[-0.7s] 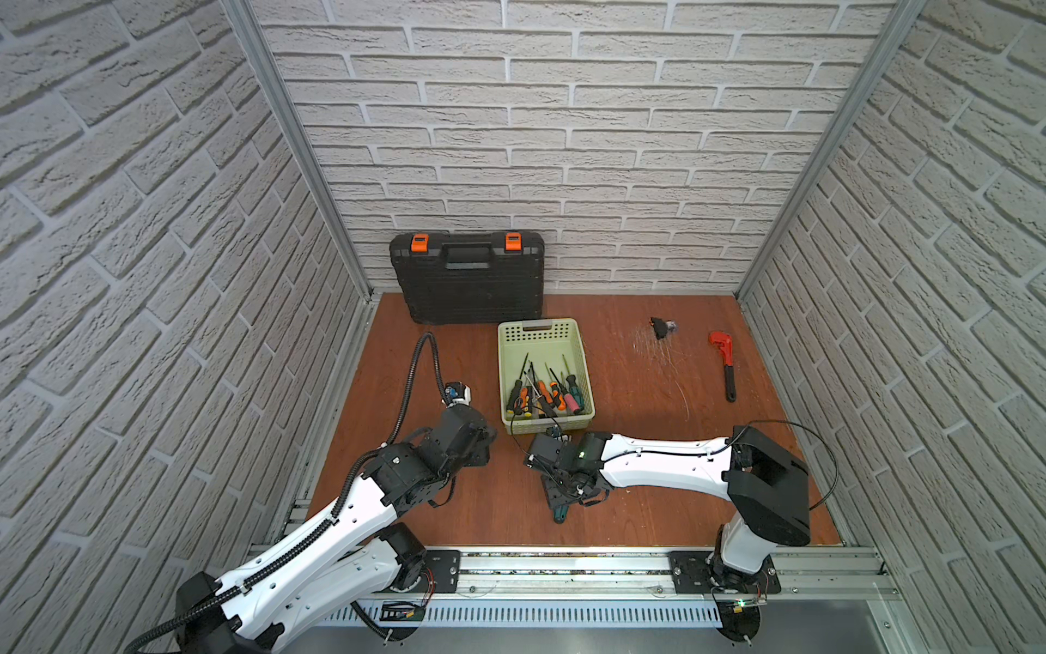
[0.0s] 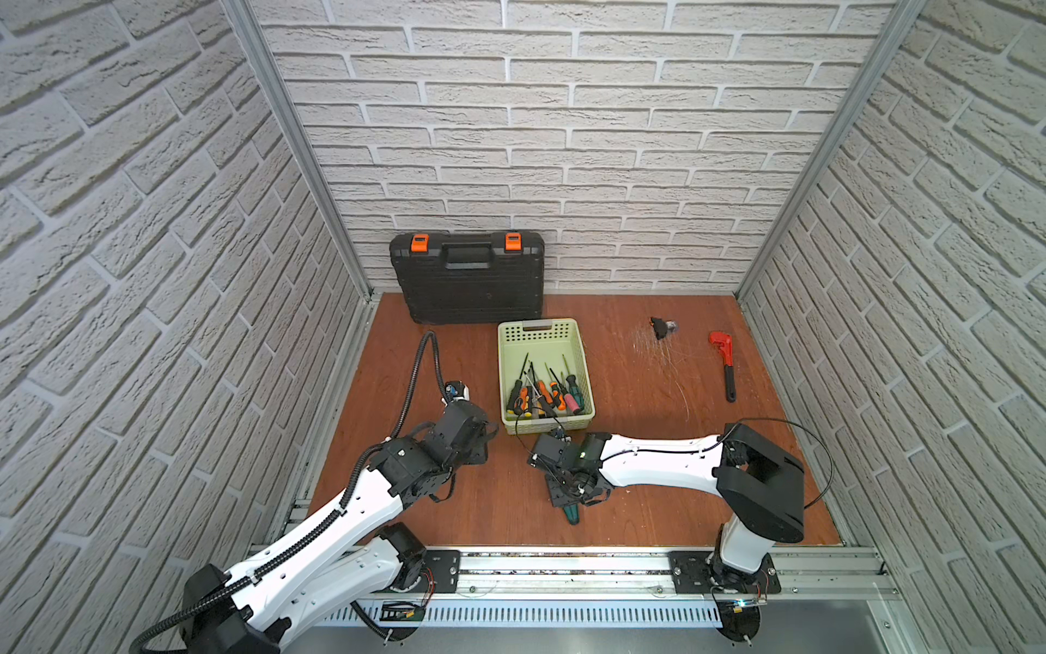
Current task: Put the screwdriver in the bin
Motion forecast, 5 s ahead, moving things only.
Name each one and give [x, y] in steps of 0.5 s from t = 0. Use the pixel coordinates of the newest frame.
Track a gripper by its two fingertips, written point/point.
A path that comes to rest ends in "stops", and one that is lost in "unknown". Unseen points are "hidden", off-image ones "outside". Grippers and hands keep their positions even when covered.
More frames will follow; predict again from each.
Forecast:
teal-handled screwdriver: [567, 500] [597, 510] [591, 469] [567, 419] [545, 394] [542, 396] stops
robot's left gripper: [461, 436]/[483, 432] [455, 436]/[477, 432] [455, 424]/[478, 420] [454, 421]/[477, 416] [448, 424]/[472, 419] [446, 427]/[469, 422] [443, 427]/[467, 421] [439, 426]/[465, 420] [429, 404]/[471, 393] [390, 404]/[429, 393] [389, 392]/[427, 383]
robot's right gripper: [561, 495]/[570, 493] [585, 502]/[596, 498] [610, 501]/[620, 495] [546, 387]/[556, 386] [531, 391]/[540, 392] [527, 393]/[536, 394] [524, 395]/[535, 396] [526, 379]/[541, 378] [580, 364]/[618, 351] [661, 381]/[702, 377] [658, 384]/[695, 382]

